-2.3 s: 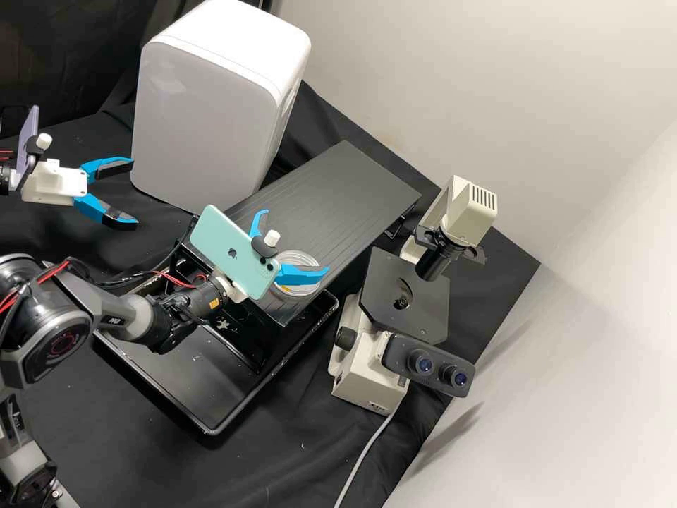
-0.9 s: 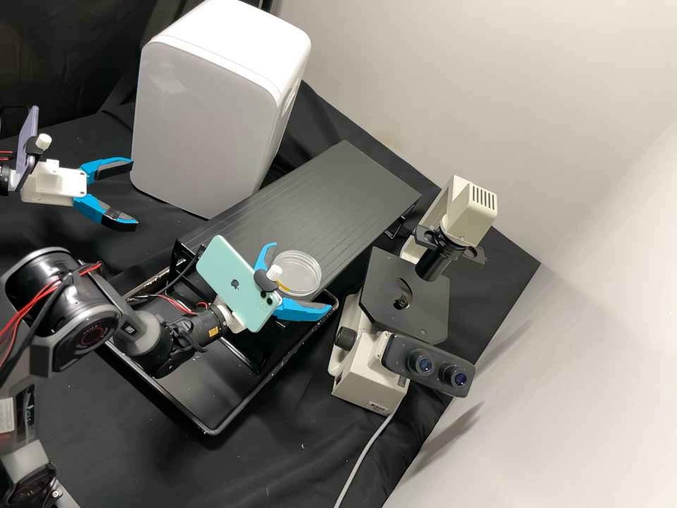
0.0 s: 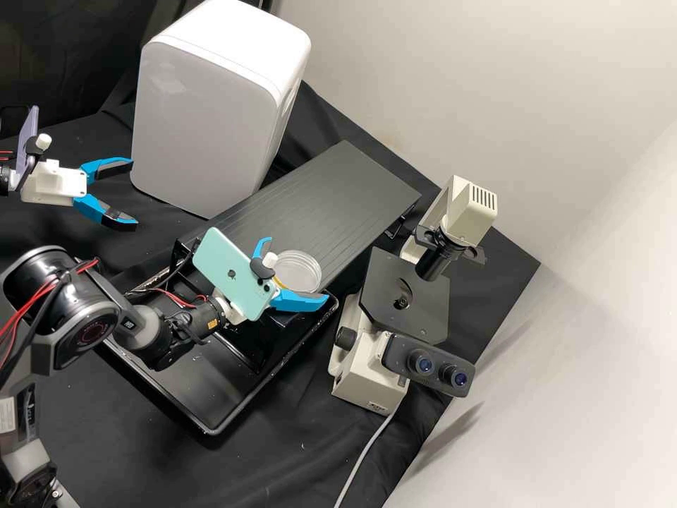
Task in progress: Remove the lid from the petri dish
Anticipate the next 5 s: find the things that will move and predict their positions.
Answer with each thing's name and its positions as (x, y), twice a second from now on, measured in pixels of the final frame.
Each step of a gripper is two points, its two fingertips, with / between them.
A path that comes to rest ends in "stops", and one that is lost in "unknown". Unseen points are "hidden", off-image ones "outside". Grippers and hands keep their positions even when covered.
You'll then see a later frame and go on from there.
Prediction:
robot's right gripper: (323, 297)/(270, 241) (323, 293)/(268, 239) (318, 282)/(279, 243) (319, 280)/(278, 241) (319, 280)/(279, 241) (324, 289)/(269, 235) (326, 293)/(272, 237) (325, 294)/(272, 238) (323, 301)/(271, 245) (320, 290)/(282, 249) (318, 292)/(280, 251)

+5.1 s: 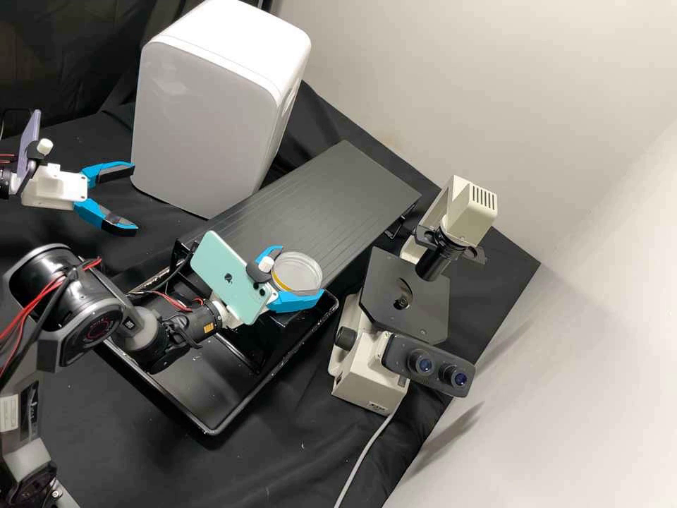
robot's right gripper: (318, 292)/(280, 251) (318, 292)/(280, 251) (313, 292)/(275, 251) (313, 287)/(275, 244) (307, 293)/(268, 251) (311, 303)/(258, 246) (314, 304)/(261, 246) (314, 304)/(261, 245) (316, 302)/(264, 242) (312, 290)/(274, 247) (312, 291)/(274, 247)

